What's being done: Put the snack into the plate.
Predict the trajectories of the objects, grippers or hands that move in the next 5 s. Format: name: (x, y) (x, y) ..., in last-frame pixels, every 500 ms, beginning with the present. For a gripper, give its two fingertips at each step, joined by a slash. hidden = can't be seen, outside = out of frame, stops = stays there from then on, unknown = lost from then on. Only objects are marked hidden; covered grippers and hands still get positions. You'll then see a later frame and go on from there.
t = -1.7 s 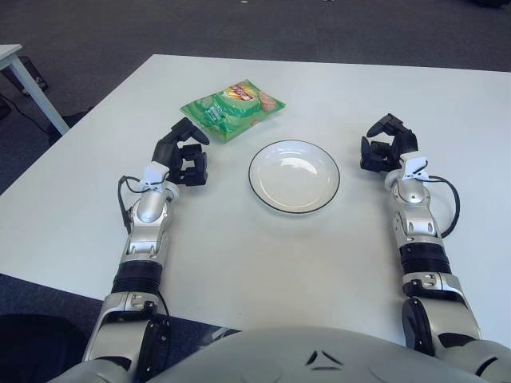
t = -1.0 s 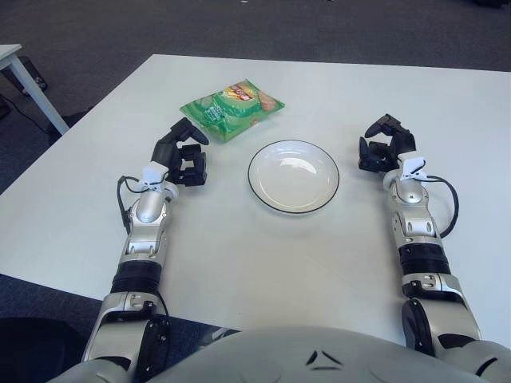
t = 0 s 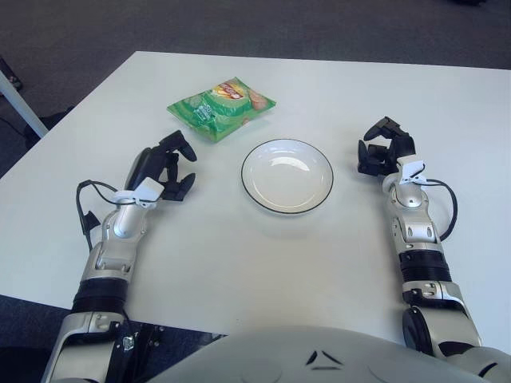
left gripper: (194, 173)/(196, 160) (197, 160)/(196, 145) (201, 147)/(197, 129) (205, 131)/(199, 110) (210, 112)/(202, 89) (221, 102)/(215, 68) (222, 104)/(218, 56) (225, 108)/(221, 58) (230, 114)/(224, 68) (234, 120)/(227, 79) (239, 124)/(230, 85)

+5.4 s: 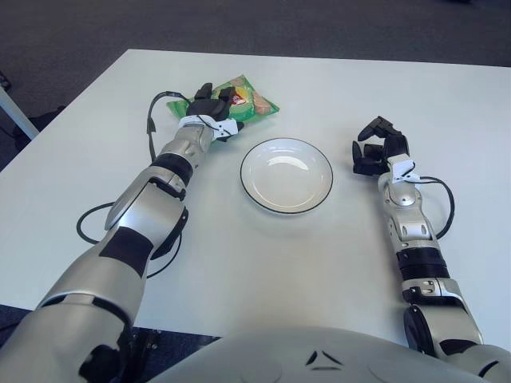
green bag of chips: (223, 108) (223, 108) (222, 107) (214, 105) (209, 104) (205, 103) (210, 96) (228, 88) (241, 90) (251, 89) (268, 115)
left gripper: (244, 124)/(233, 89) (244, 128)/(233, 91) (236, 126)/(231, 93) (225, 124)/(226, 93) (220, 123)/(221, 93) (216, 121)/(218, 92) (219, 113)/(225, 86) (231, 104)/(244, 80) (240, 106)/(256, 83) (247, 106)/(264, 82) (259, 128)/(279, 107)

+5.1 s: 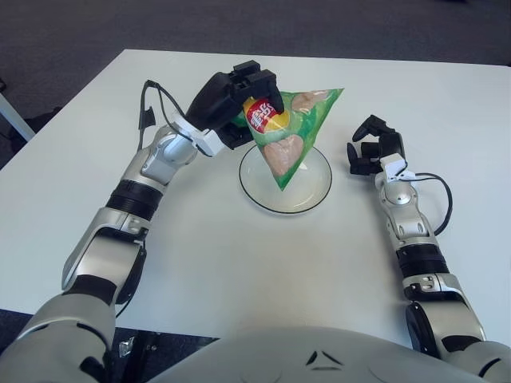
green bag of chips: (271, 120) (282, 138) (288, 151) (291, 160) (293, 165) (294, 166) (295, 167) (294, 171) (289, 177) (284, 177) (281, 175)
white plate with dark rim: (285, 176) (285, 176) (285, 176) (285, 176) (285, 176) (286, 176) (286, 176) (285, 180) (283, 185) stops
left gripper: (261, 132)/(282, 113) (270, 147)/(294, 131) (277, 157)/(301, 146) (282, 164)/(305, 157) (285, 168)/(307, 162) (287, 169)/(309, 164) (289, 170)/(310, 166) (284, 176)/(309, 170) (271, 192)/(306, 176) (253, 201)/(306, 175) (242, 198)/(308, 163)

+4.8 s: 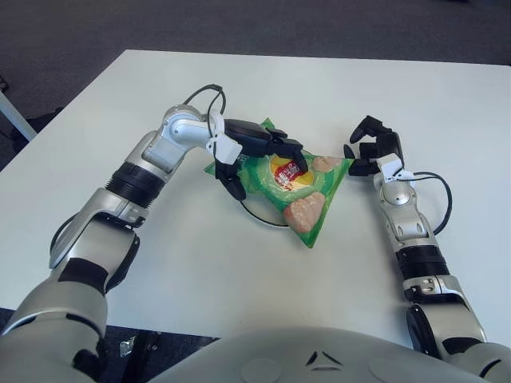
left gripper: (243, 200)/(306, 172) (240, 194)/(312, 151) (229, 179)/(310, 126) (218, 160)/(302, 94) (216, 124)/(270, 41) (227, 102)/(242, 31) (212, 88)/(221, 30) (198, 74)/(200, 29) (192, 94)/(197, 67) (188, 123)/(198, 114) (193, 136)/(197, 134)

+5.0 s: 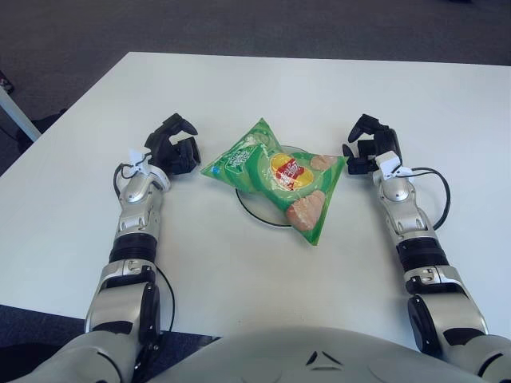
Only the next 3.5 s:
green bag of chips: (279, 175) (281, 176) (285, 176) (287, 176) stops
white plate with dark rim: (283, 186) (284, 186) (288, 187) (290, 186) (293, 185) stops
left gripper: (193, 136)/(197, 134) (193, 146)/(194, 144) (196, 148)/(200, 141) (199, 144)/(203, 138) (202, 140)/(206, 135) (205, 136)/(209, 132) stops
right gripper: (343, 144)/(349, 142) (347, 145)/(351, 144) (361, 141)/(366, 141) (365, 136)/(369, 136) (369, 131)/(373, 131) (374, 125)/(376, 126) (373, 123)/(376, 124) (373, 120)/(375, 122)

